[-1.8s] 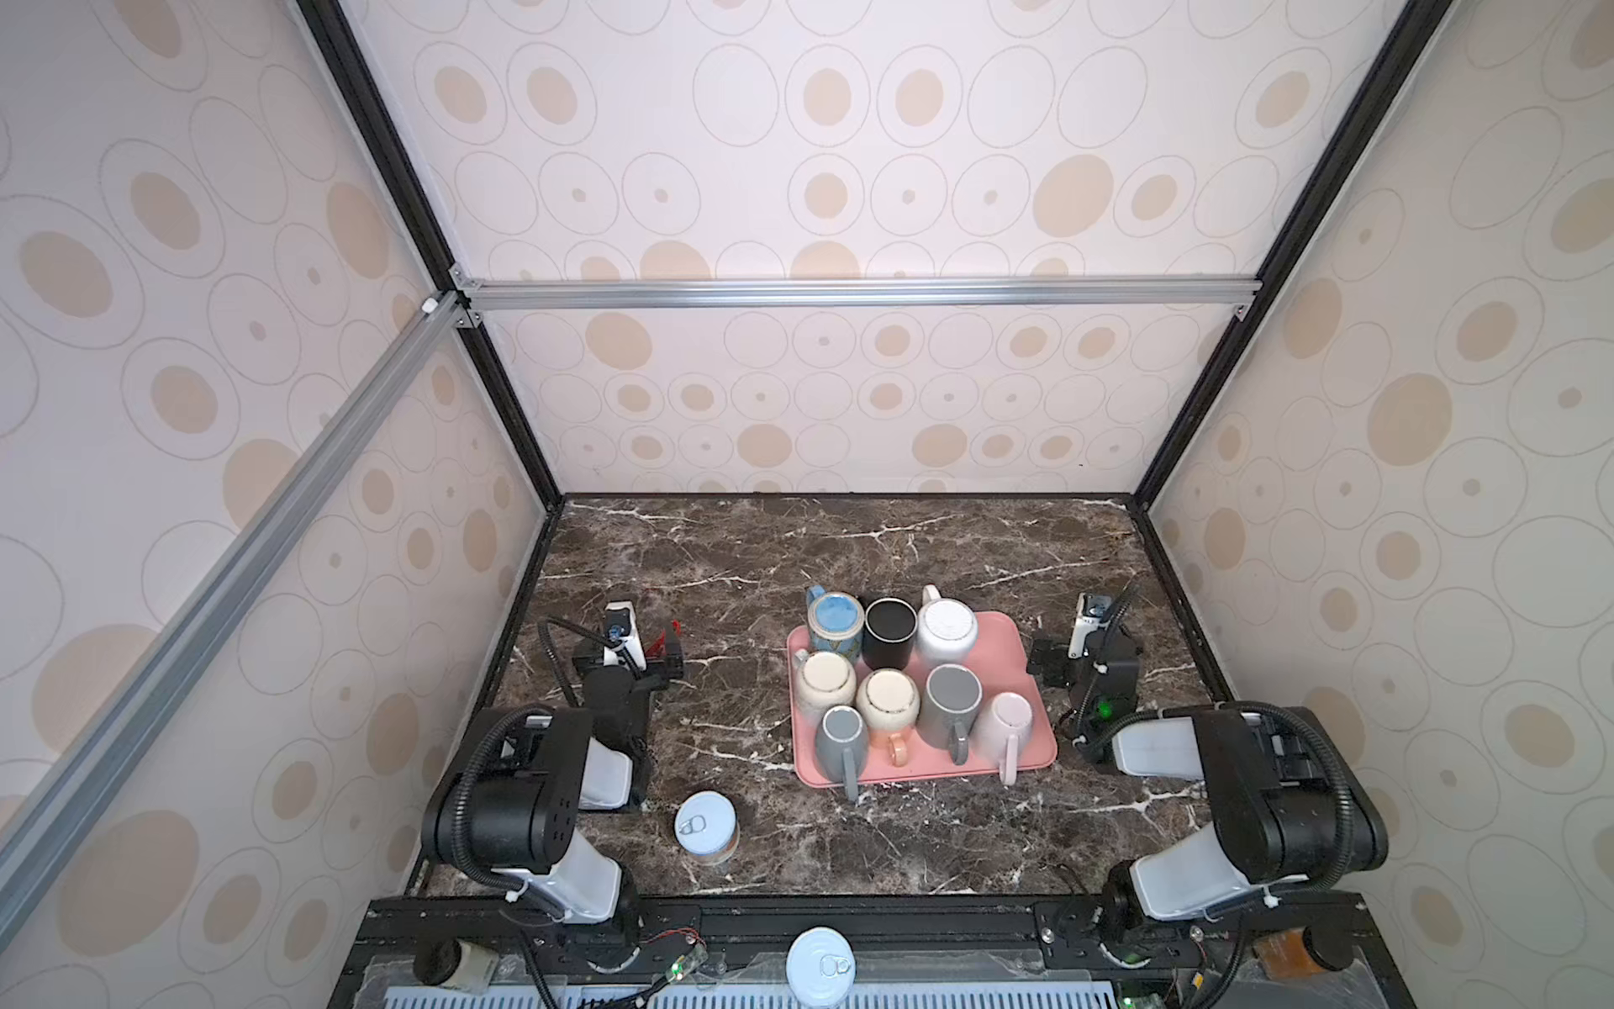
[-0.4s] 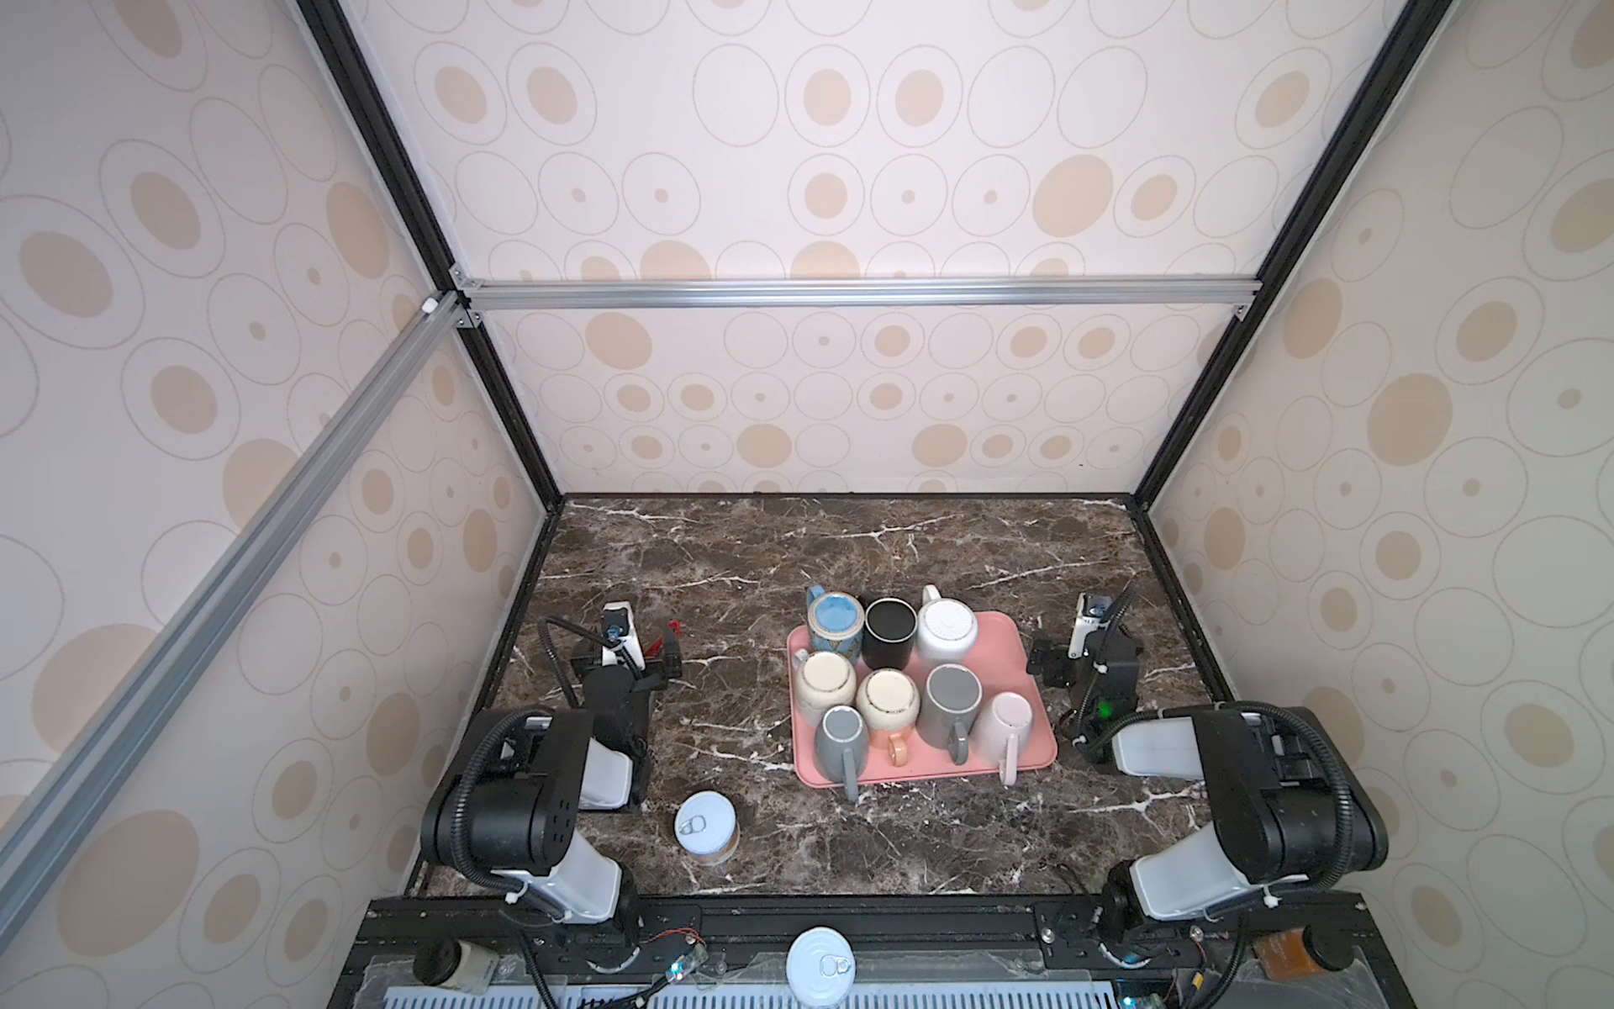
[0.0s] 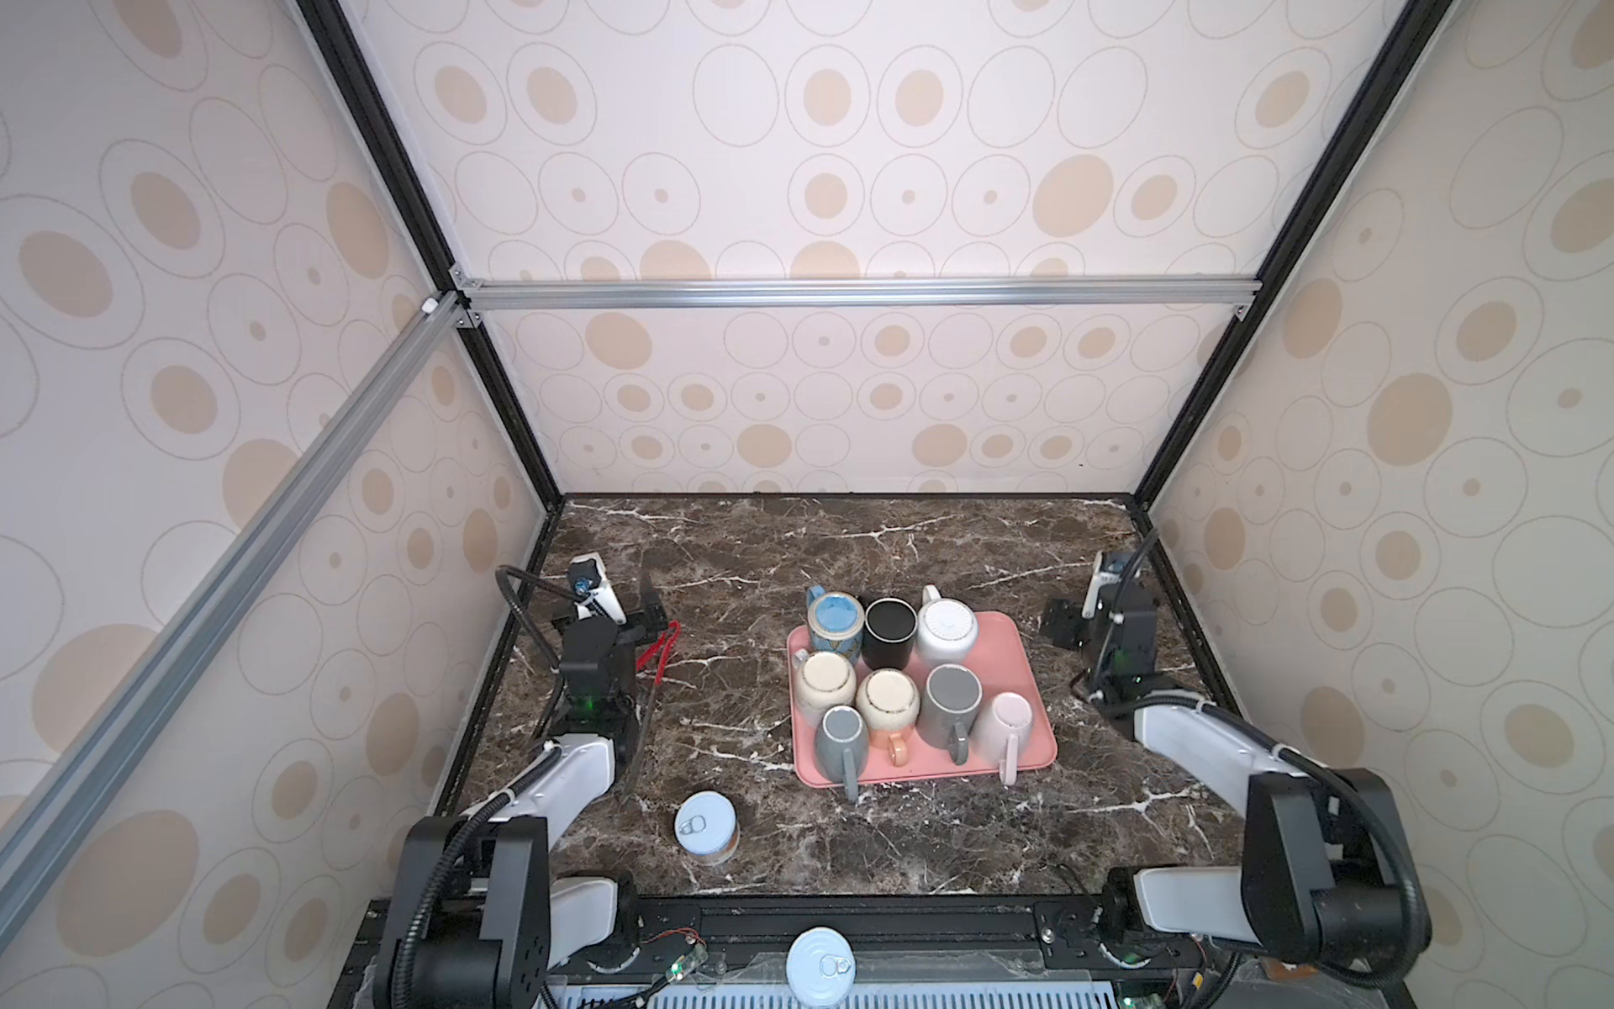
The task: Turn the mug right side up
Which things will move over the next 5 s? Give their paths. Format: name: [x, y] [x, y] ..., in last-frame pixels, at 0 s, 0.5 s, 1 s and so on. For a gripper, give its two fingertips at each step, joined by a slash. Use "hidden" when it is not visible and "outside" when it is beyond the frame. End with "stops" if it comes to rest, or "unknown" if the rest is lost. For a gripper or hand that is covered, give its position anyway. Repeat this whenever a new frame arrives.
pink tray: [920, 699] [920, 699] [920, 699] [920, 699] [923, 689] [953, 636] [987, 614] [1001, 605] stops
light grey mug: [842, 744] [842, 744] [842, 744] [842, 744] [850, 739] [941, 696] [998, 669] [1021, 658] stops
blue butterfly mug: [835, 626] [835, 626] [835, 626] [835, 626] [837, 623] [873, 600] [916, 590] [933, 585] stops
cream mug with white handle: [825, 686] [825, 686] [825, 686] [825, 686] [832, 681] [895, 656] [948, 640] [968, 633] stops
black mug: [888, 633] [888, 633] [888, 633] [888, 633] [890, 626] [918, 588] [950, 572] [963, 565] stops
white mug: [946, 628] [946, 628] [946, 628] [946, 628] [946, 621] [961, 568] [986, 548] stops
cream mug with peach handle: [888, 706] [888, 706] [888, 706] [888, 706] [893, 699] [956, 648] [1004, 621] [1024, 610] stops
dark grey mug: [951, 704] [951, 704] [951, 704] [951, 704] [953, 689] [989, 605] [1025, 575] [1039, 563] stops
pale pink mug: [1004, 726] [1004, 726] [1004, 726] [1004, 726] [1009, 704] [1024, 593] [1051, 557] [1062, 542] stops
robot's left gripper: [588, 586]/[648, 573] [679, 653]/[721, 648] [768, 706]/[792, 704] [781, 745]/[798, 742] [814, 746]/[818, 744] [904, 721]/[906, 719] [982, 699]/[984, 697] [974, 697]/[989, 691] [965, 694]/[981, 696] [963, 721]/[982, 728] [932, 685]/[961, 696]
robot's right gripper: [1059, 591]/[1115, 601] [1037, 678]/[1084, 699] [1041, 737]/[1071, 759] [1037, 759]/[1051, 770] [1052, 727]/[1055, 730] [1054, 608]/[1085, 624] [1084, 572]/[1123, 588] [1035, 606]/[1072, 620] [1088, 628]/[1109, 641] [1064, 672]/[1078, 683] [1009, 689]/[1021, 698]

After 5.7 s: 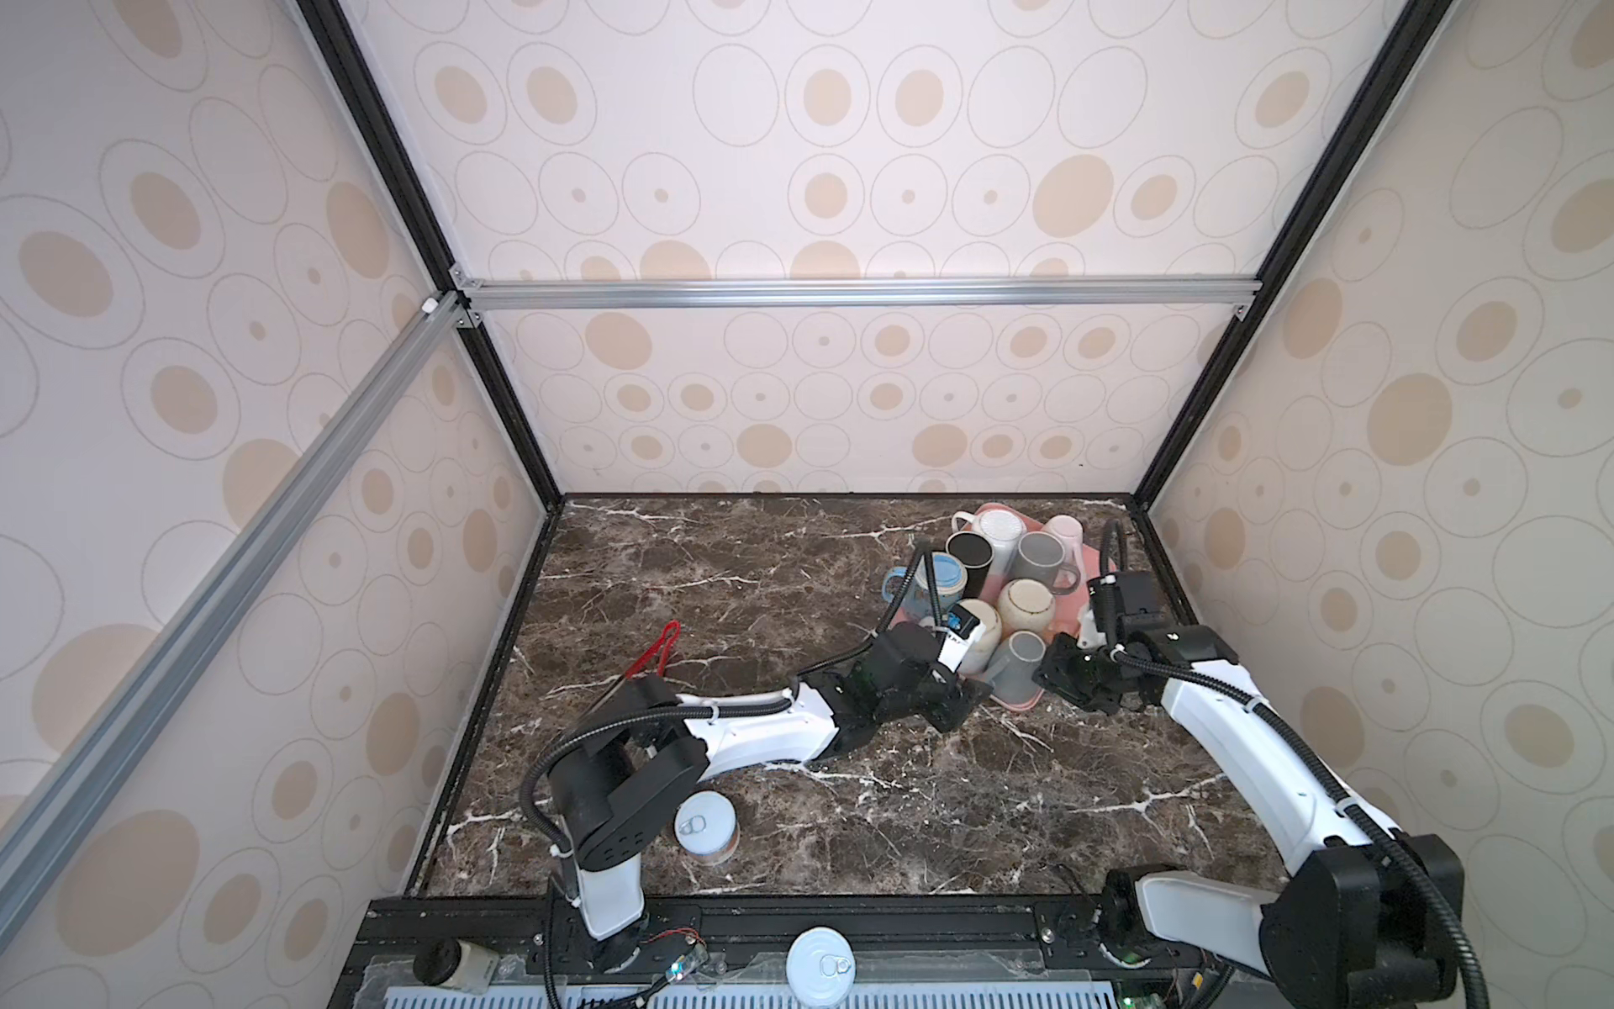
light grey mug: [1014, 666] [1016, 665] [1019, 664] [1020, 661] [1013, 646] [949, 556] [905, 496] [882, 474] [863, 474] [844, 474] [827, 472]
robot's left gripper: [961, 665]/[989, 689] [980, 669]/[1004, 695] [994, 666]/[1006, 679] [996, 672]/[1001, 677] [988, 659]/[993, 664] [924, 581]/[929, 583] [872, 510]/[876, 512] [857, 506]/[859, 507] [846, 513]/[848, 514] [829, 516]/[831, 517] [732, 561]/[768, 556]
robot's right gripper: [1035, 674]/[1051, 683] [1047, 706]/[1065, 718] [1042, 706]/[1060, 718] [1045, 699]/[1060, 709] [1051, 671]/[1061, 677] [1046, 620]/[1052, 624] [922, 580]/[932, 580] [884, 554]/[889, 546] [870, 529]/[870, 522] [850, 529]/[850, 528] [830, 510]/[835, 511]

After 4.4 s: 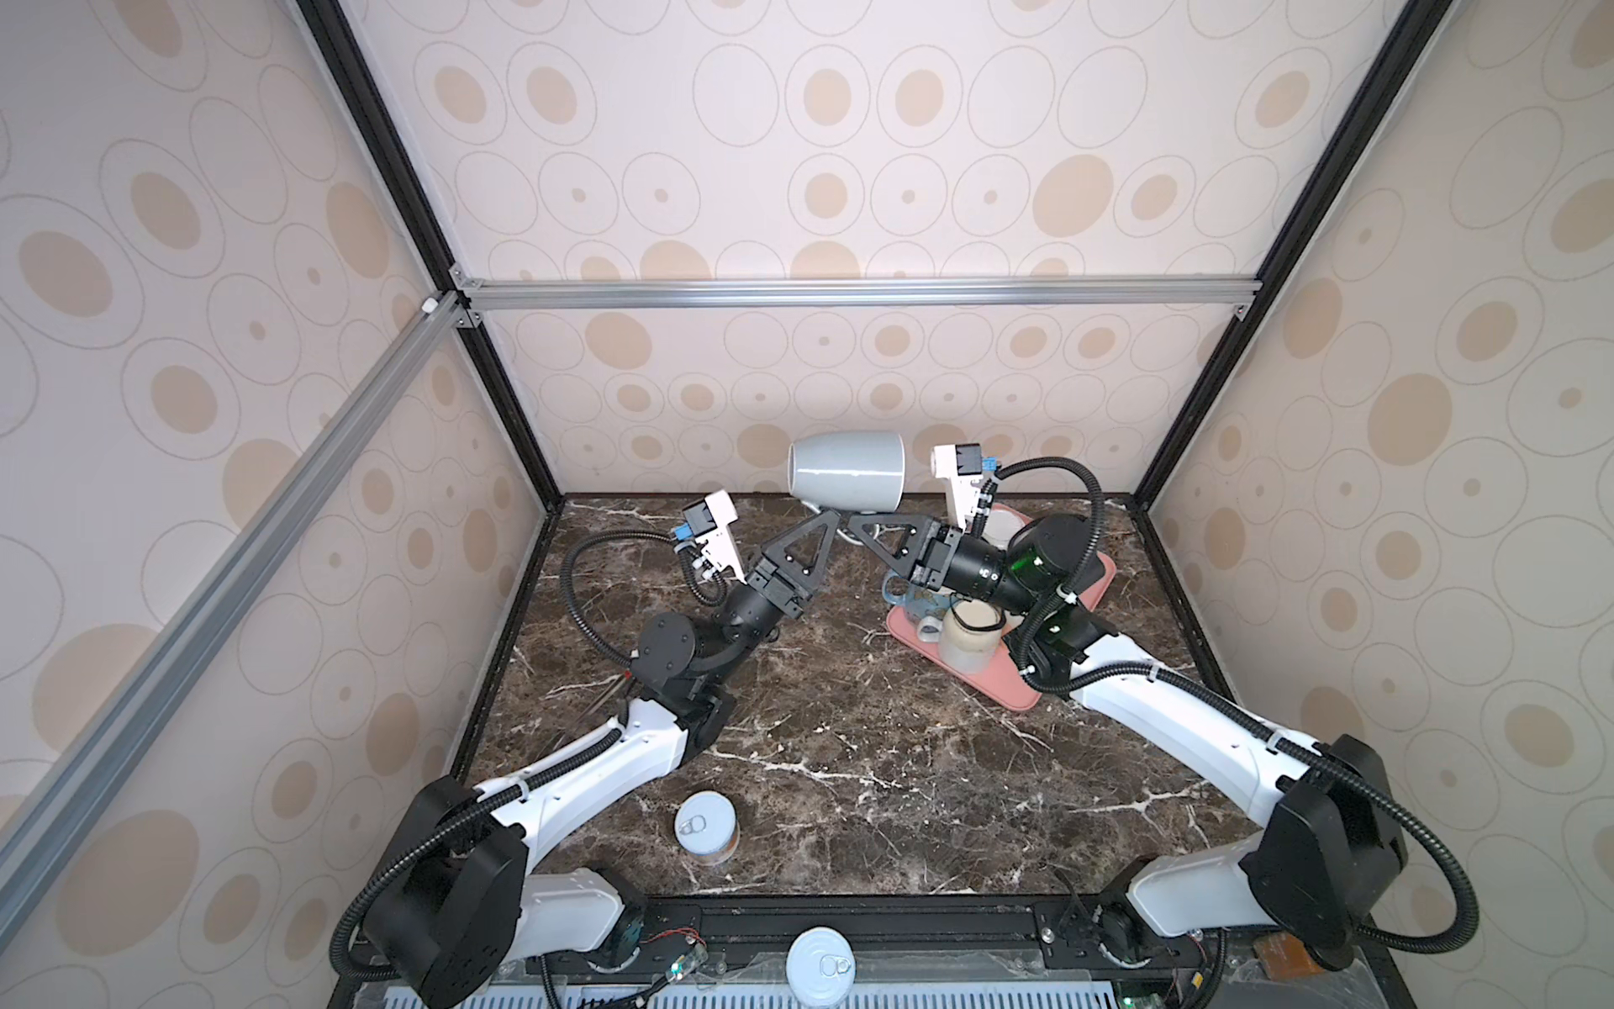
light grey mug: [847, 474] [831, 472] [770, 509] [738, 554] [728, 578] [714, 580] stops
robot's left gripper: [832, 513]/[834, 514] [755, 543]/[783, 543] [675, 614]/[729, 604] [621, 610]/[689, 603] [623, 610]/[692, 607] [623, 611]/[692, 610] [649, 615]/[708, 618] [739, 650]/[777, 658] [835, 616]/[873, 643] [867, 555]/[889, 601] [897, 562]/[909, 600]
robot's right gripper: [853, 527]/[852, 526] [840, 512]/[844, 512] [770, 543]/[777, 543] [745, 574]/[751, 573] [738, 600]/[746, 598] [723, 594]/[743, 589] [737, 551]/[764, 544] [906, 575]/[936, 575] [993, 605]/[1024, 613] [984, 646]/[1014, 655] [999, 679]/[1030, 688]

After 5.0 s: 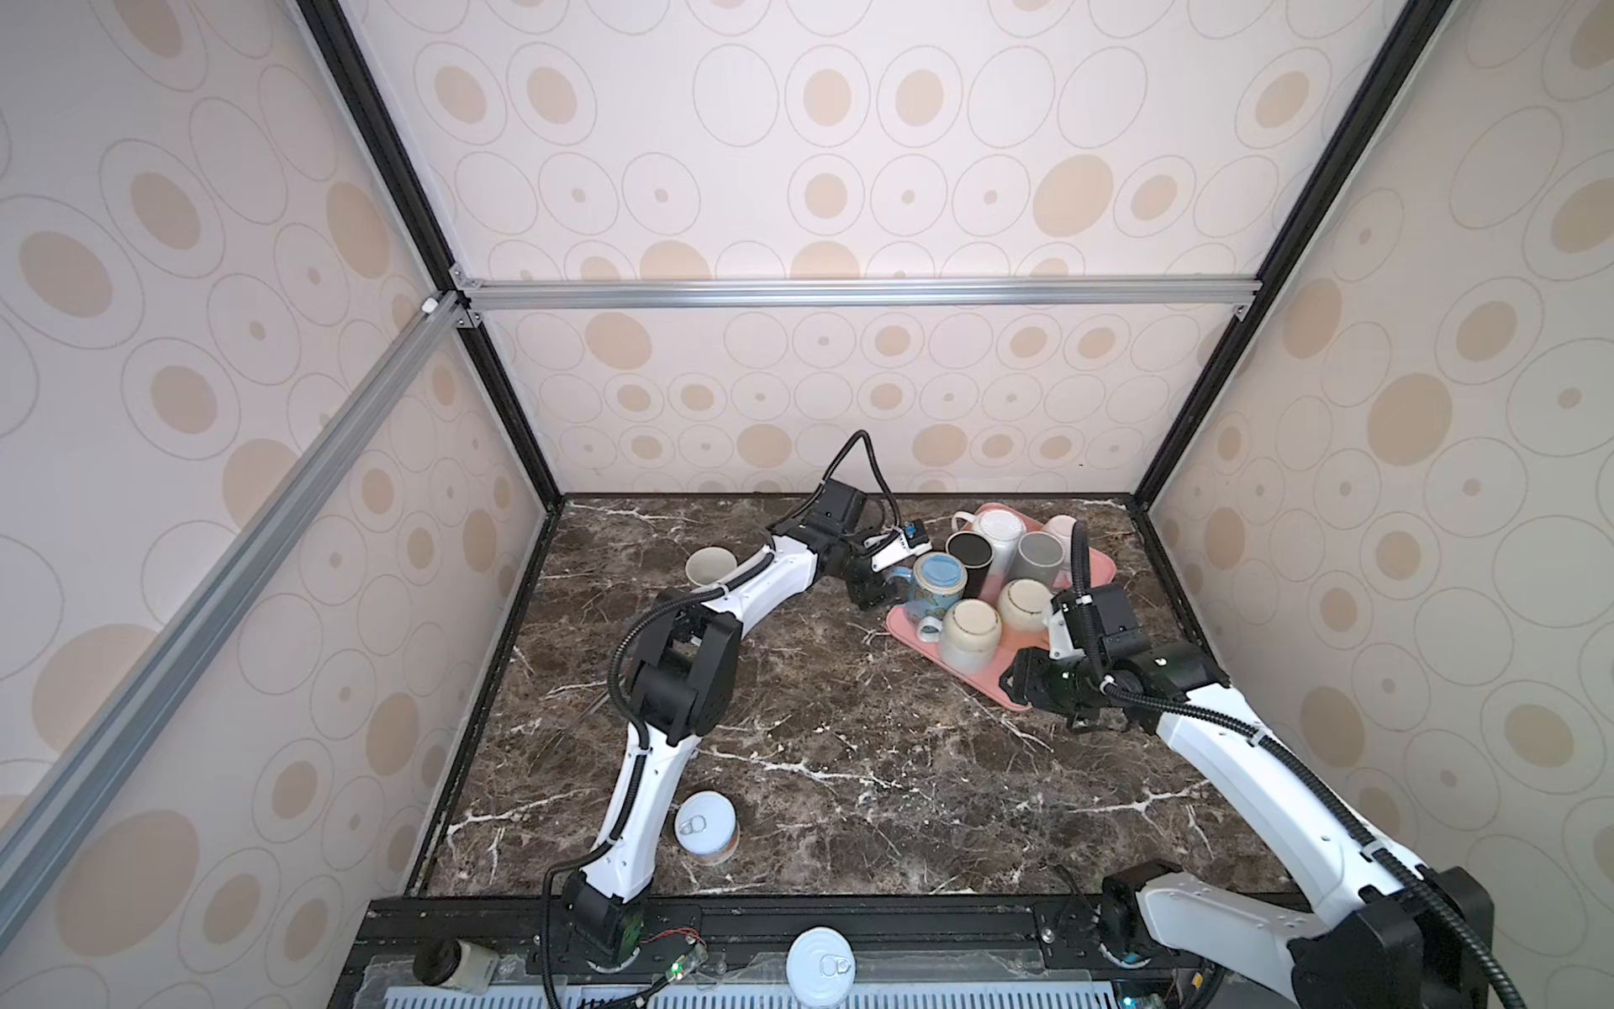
blue butterfly mug: [933, 585] [944, 610] [936, 613] [921, 609] [898, 580] [869, 550] [854, 529] [836, 525] [816, 525] [808, 525] [797, 535]
cream mug with white handle: [968, 633] [1002, 654] stops
robot's left gripper: [897, 562]/[909, 600] [922, 609]/[926, 618] [910, 619]/[916, 628] [903, 616]/[910, 623] [877, 586]/[886, 589] [838, 571]/[844, 571] [825, 549]/[829, 550] [811, 555]/[813, 556] [796, 560]/[797, 560] [791, 561]/[792, 560] [777, 573]/[778, 573]
robot's right gripper: [999, 679]/[1030, 688] [1001, 674]/[1032, 683] [989, 664]/[1018, 672] [990, 662]/[1018, 672] [967, 645]/[987, 654] [935, 615]/[947, 623] [863, 600]/[873, 605] [847, 572]/[855, 575] [825, 570]/[828, 571] [810, 569]/[811, 569] [803, 577]/[804, 578]

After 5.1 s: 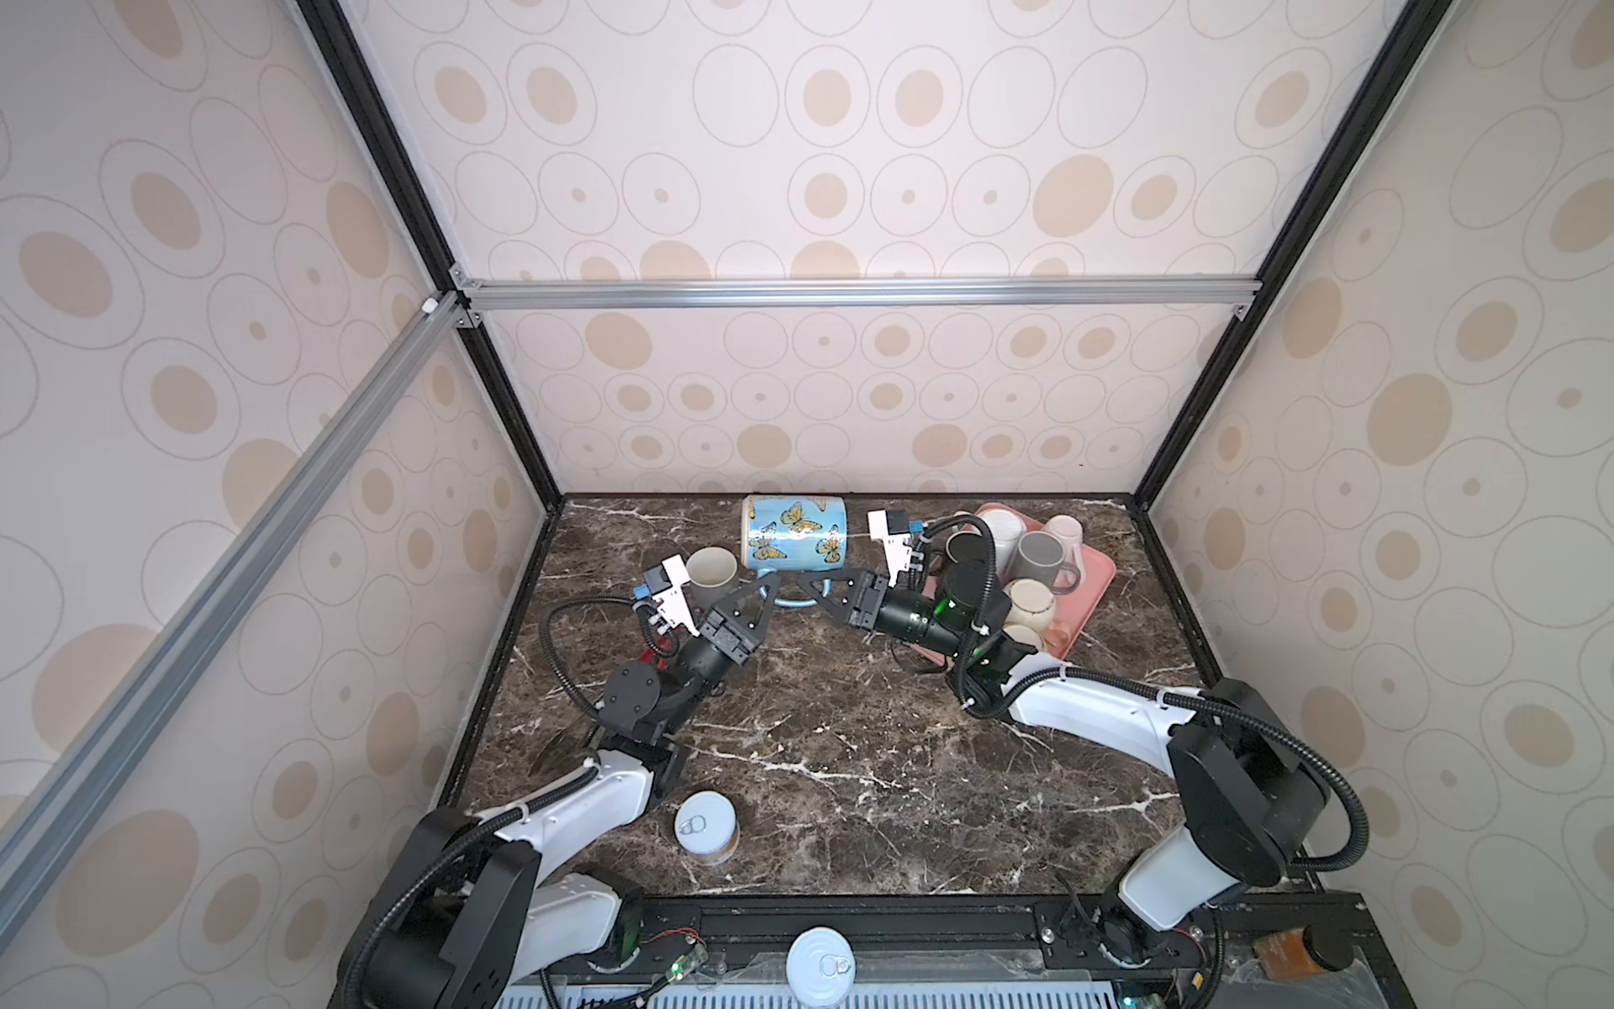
blue butterfly mug: [794, 537] [810, 557] [774, 585] [736, 615] [708, 627] stops
robot's left gripper: [772, 577]/[776, 576] [718, 587]/[733, 590] [647, 620]/[688, 619] [610, 634]/[660, 634] [606, 642]/[658, 643] [604, 645]/[658, 646] [609, 644]/[663, 647] [658, 627]/[705, 632] [738, 631]/[774, 640] [863, 663]/[895, 689] [941, 657]/[965, 694]
robot's right gripper: [802, 579]/[803, 579] [822, 591]/[828, 590] [795, 601]/[804, 597] [744, 642]/[753, 636] [720, 639]/[728, 632] [709, 626]/[725, 613] [715, 620]/[734, 607] [778, 618]/[802, 607] [917, 644]/[945, 641] [999, 677]/[1029, 682] [1018, 701]/[1048, 707]

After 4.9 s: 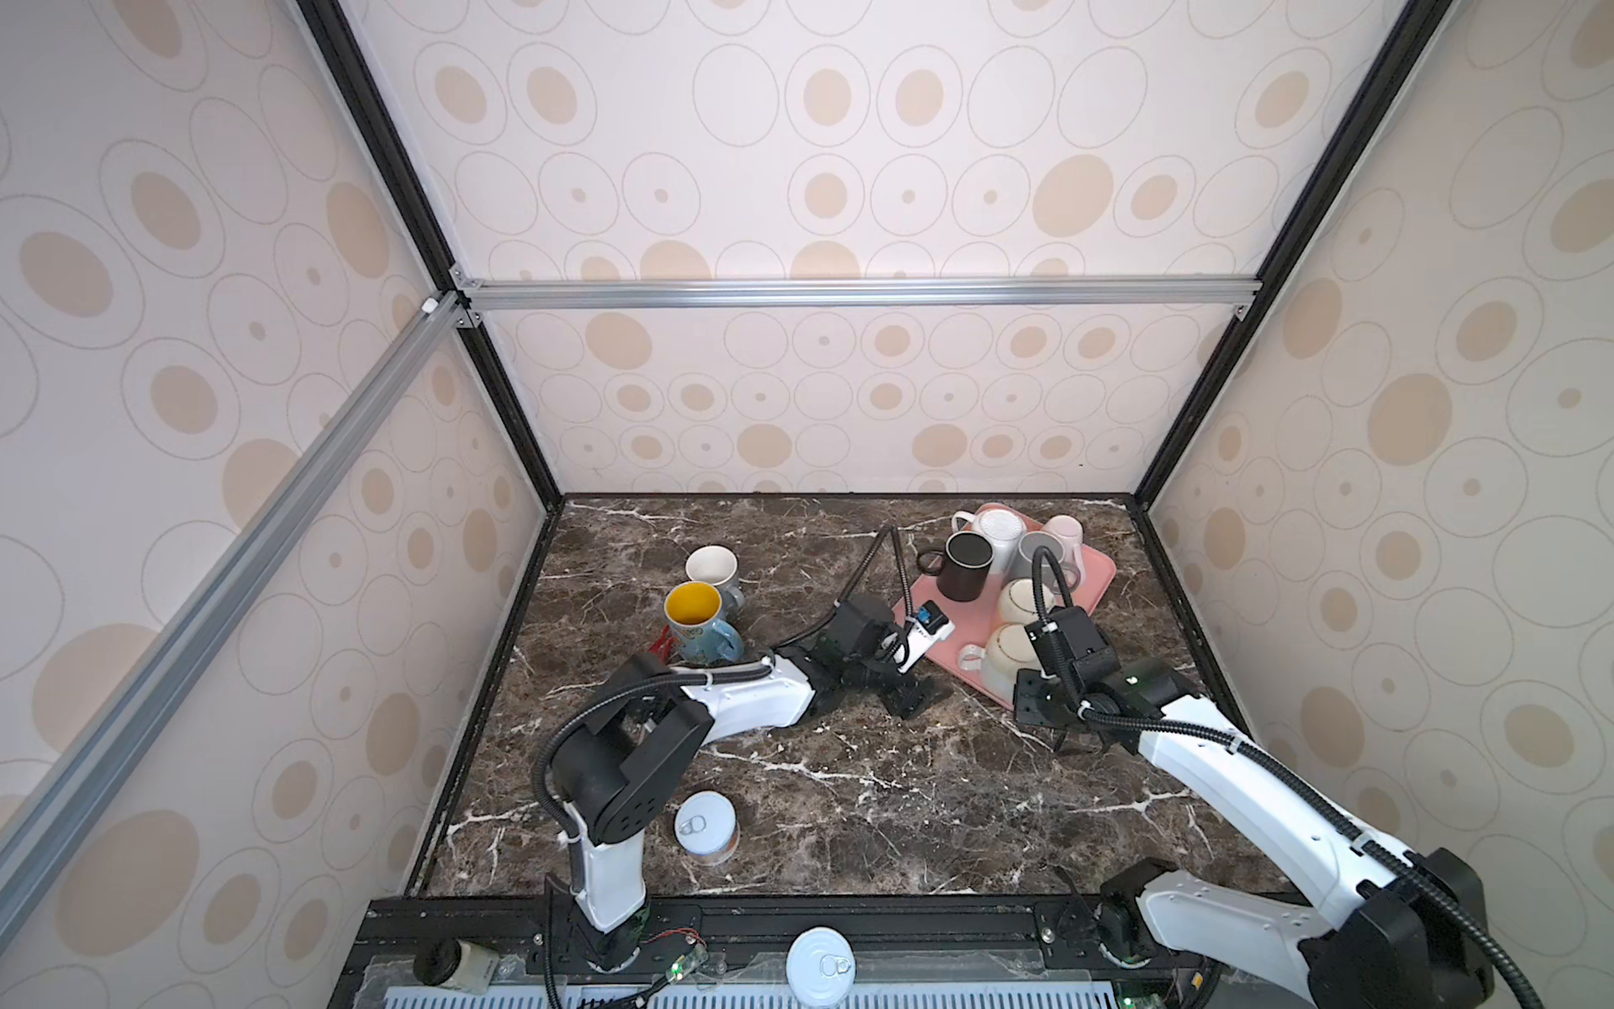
cream mug with white handle: [1009, 658] [1016, 657] [1017, 657] [1000, 656] [975, 654] [951, 609] [931, 564] [924, 527] [928, 504] stops
robot's left gripper: [927, 659]/[952, 694] [973, 644]/[993, 682] [989, 660]/[992, 669] [970, 660]/[973, 668] [946, 662]/[951, 670] [914, 623]/[921, 627] [915, 595]/[921, 597] [901, 557]/[906, 559] [914, 544]/[917, 546] stops
robot's right gripper: [1013, 695]/[1043, 701] [1031, 705]/[1053, 711] [1027, 696]/[1044, 702] [1024, 682]/[1041, 689] [1016, 673]/[1031, 680] [1002, 660]/[1016, 667] [979, 637]/[989, 645] [956, 609]/[963, 614] [941, 575]/[943, 574] [931, 559]/[930, 559] [927, 554]/[926, 553]

